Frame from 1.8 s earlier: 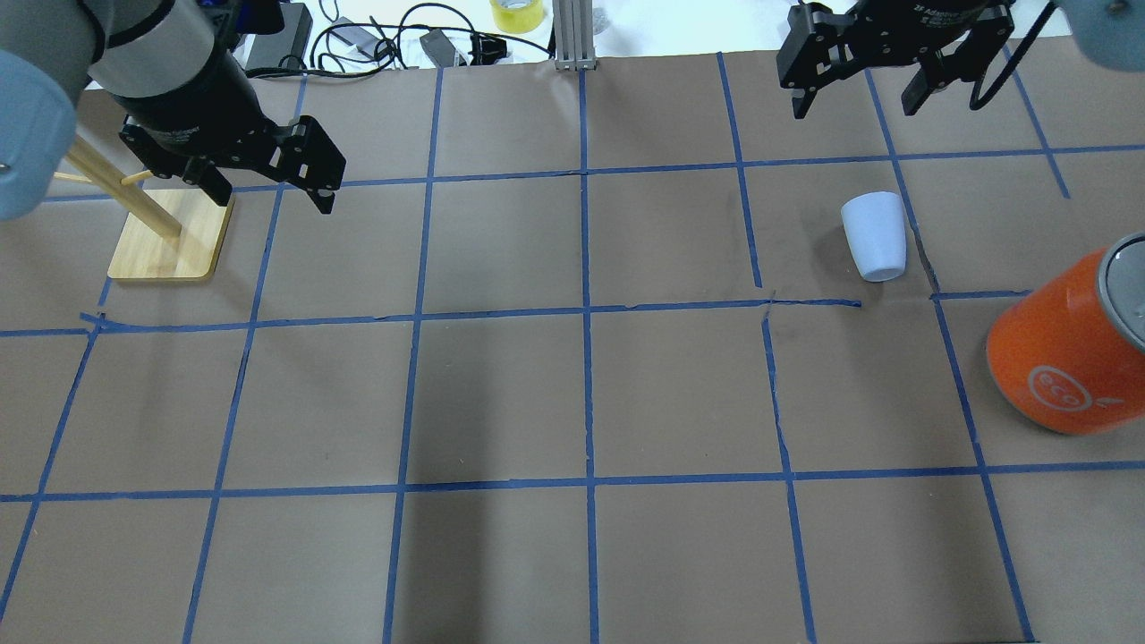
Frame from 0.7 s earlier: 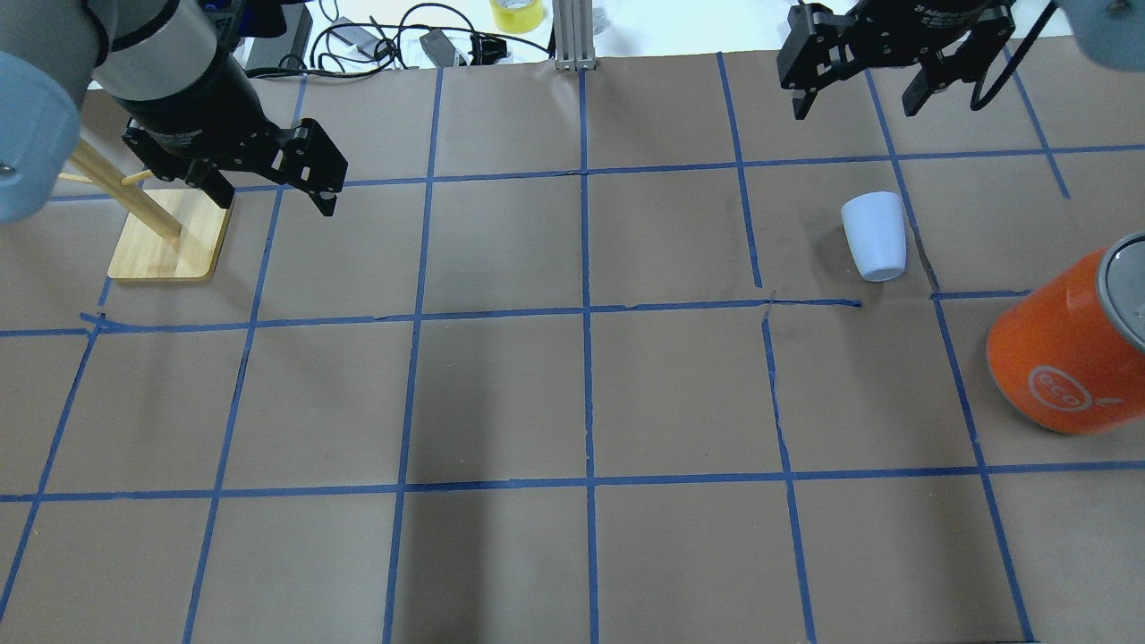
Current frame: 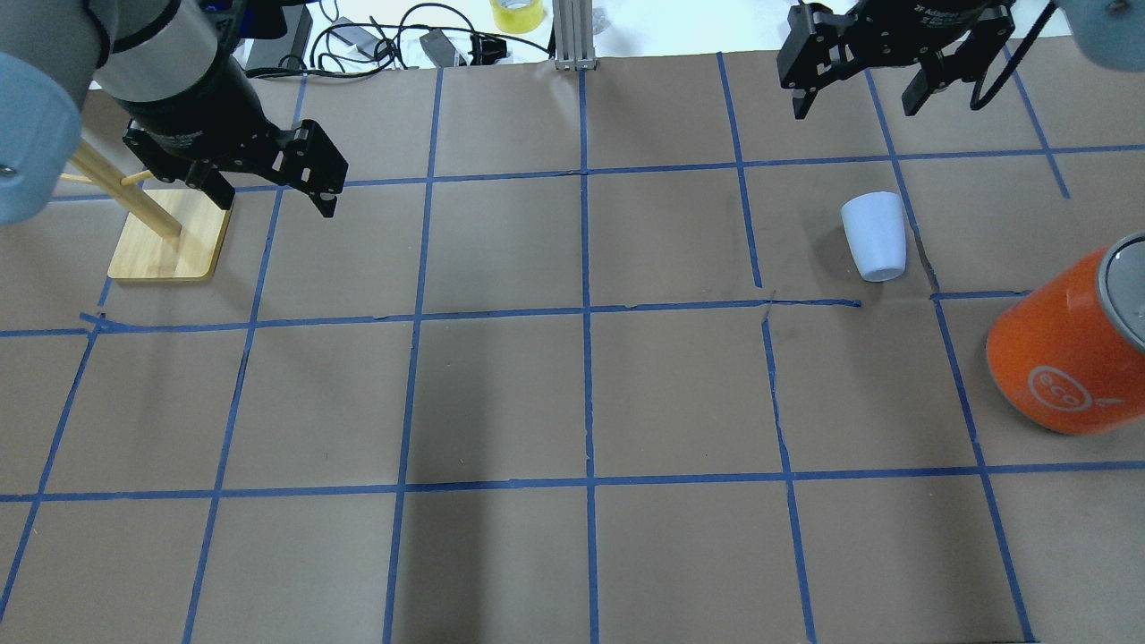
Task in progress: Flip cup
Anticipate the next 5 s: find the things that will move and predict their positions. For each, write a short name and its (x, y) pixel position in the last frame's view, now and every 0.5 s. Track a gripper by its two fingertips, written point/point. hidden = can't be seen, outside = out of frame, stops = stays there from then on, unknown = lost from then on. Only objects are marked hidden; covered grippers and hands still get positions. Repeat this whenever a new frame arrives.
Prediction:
pale blue cup: (875, 236) (875, 236) (875, 236) (875, 236) (875, 236) (871, 238) (865, 233) (813, 208) (680, 209) (616, 220) (580, 249)
robot's right gripper: (804, 108)/(905, 106) (833, 104)/(932, 102) (848, 132)/(931, 125) (849, 170)/(916, 163) (850, 211)/(911, 208) (845, 243)/(903, 241) (849, 245)/(899, 244) (809, 221)/(857, 213) (665, 230)/(710, 208) (572, 260)/(603, 222) (541, 290)/(553, 245)

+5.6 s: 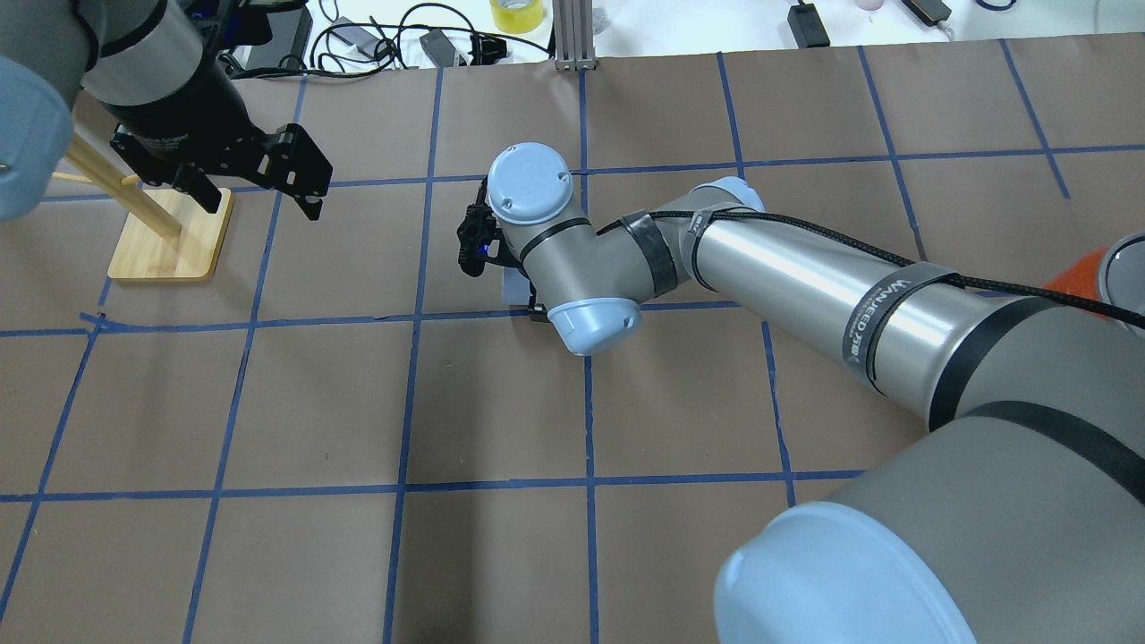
pale blue cup: (544, 288) (544, 288) (544, 288) (544, 288) (544, 288) (544, 288) (544, 288) (544, 288) (548, 286) (549, 276) (513, 250)
robot's left gripper: (221, 206)/(313, 211) (220, 209)/(312, 214) (220, 214)/(311, 216) (291, 232)/(366, 217) (387, 249)/(443, 225) (458, 268)/(499, 238) (487, 275)/(520, 245) (519, 284)/(550, 255) (534, 281)/(558, 259) (546, 260)/(549, 258) (535, 225)/(537, 223)
robot's right gripper: (551, 304)/(557, 257) (554, 311)/(562, 257) (565, 283)/(579, 219) (676, 241)/(709, 166) (818, 230)/(897, 173) (807, 205)/(911, 189) (801, 186)/(909, 186) (799, 164)/(906, 170) stops

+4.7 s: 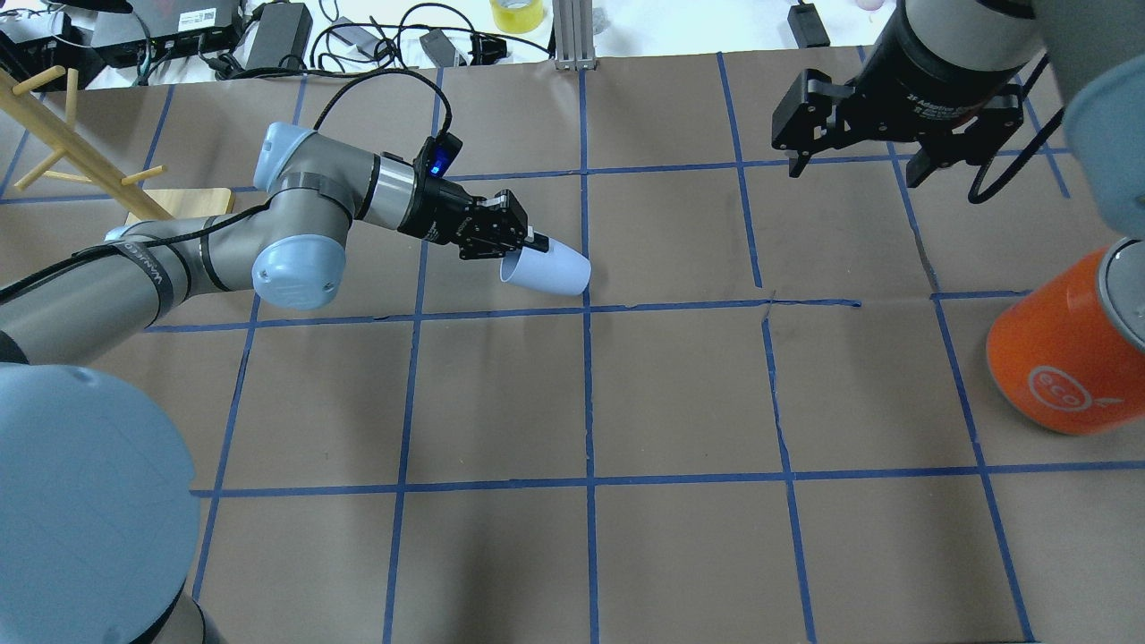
pale blue cup: (544, 267) (484, 234) (390, 214) (317, 199) (336, 200) stops
robot's left gripper: (545, 249)/(547, 247) (501, 214)/(504, 212) (392, 211)/(395, 211) (335, 193)/(338, 194) (348, 196)/(352, 197) (318, 183)/(362, 193) (282, 180)/(348, 190) (235, 187)/(318, 193) (234, 192)/(328, 205) stops

